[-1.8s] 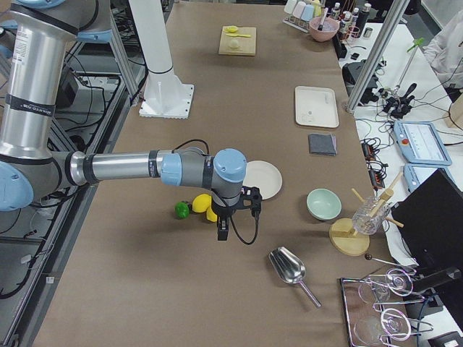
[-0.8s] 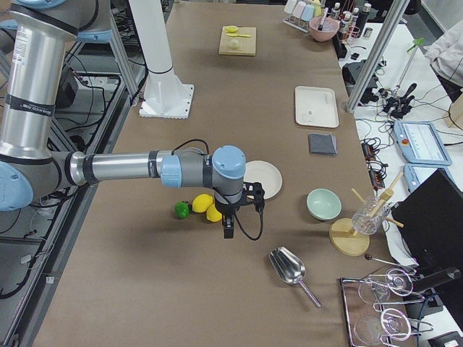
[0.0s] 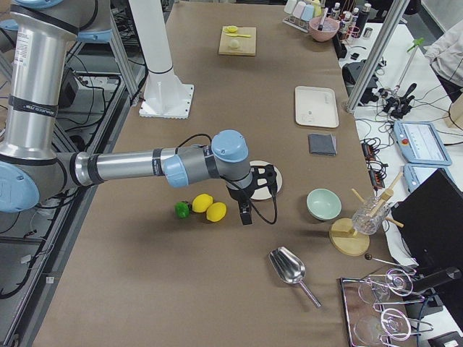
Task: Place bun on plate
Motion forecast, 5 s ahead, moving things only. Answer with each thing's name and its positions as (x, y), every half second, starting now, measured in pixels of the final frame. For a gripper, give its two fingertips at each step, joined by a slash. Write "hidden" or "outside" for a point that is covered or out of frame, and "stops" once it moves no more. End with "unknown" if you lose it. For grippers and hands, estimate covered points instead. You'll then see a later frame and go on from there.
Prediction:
round cream plate: (261, 180) (261, 180) (261, 180) (261, 180) (261, 169) (262, 154) (262, 136) (260, 110) (250, 97) (247, 95) (247, 95)
robot's left gripper: outside outside outside outside outside outside outside outside outside outside (261, 7)/(256, 10)
robot's right gripper: (246, 198)/(249, 222) (251, 197)/(251, 220) (256, 194)/(254, 215) (258, 194)/(255, 210) (254, 194)/(253, 202) (254, 183)/(254, 184) (254, 153)/(254, 154) (253, 121)/(253, 121) (242, 103)/(242, 104) (246, 99)/(241, 108) (260, 95)/(254, 109)

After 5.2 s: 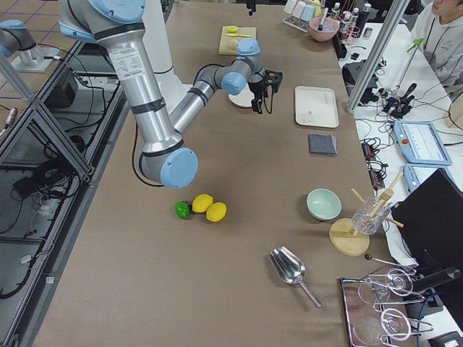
pale bun: (234, 44) (234, 44) (234, 44) (234, 44) (236, 49) (241, 59) (247, 69) (248, 78) (248, 86) (247, 94) (247, 94)
robot's left gripper: (254, 16)/(251, 19) (244, 29)/(242, 33) (239, 40)/(236, 46) (237, 45)/(234, 50) (236, 48)/(235, 50) (239, 51)/(238, 52) (250, 69)/(249, 70) (251, 87)/(251, 89) (250, 91)/(249, 94) (253, 78)/(252, 84) (261, 44)/(259, 52)
robot's right gripper: (266, 99)/(261, 114) (273, 124)/(272, 142) (270, 146)/(272, 166) (269, 150)/(270, 170) (269, 150)/(271, 171) (268, 153)/(269, 173) (260, 170)/(263, 191) (250, 196)/(254, 220) (239, 213)/(241, 238) (231, 223)/(231, 249) (226, 228)/(225, 254)

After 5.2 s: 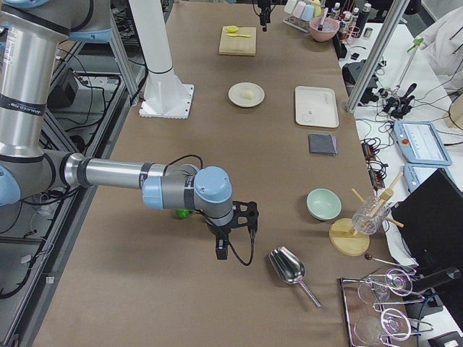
robot's left gripper: (268, 29)/(264, 36) outside/(273, 7) outside outside outside stops

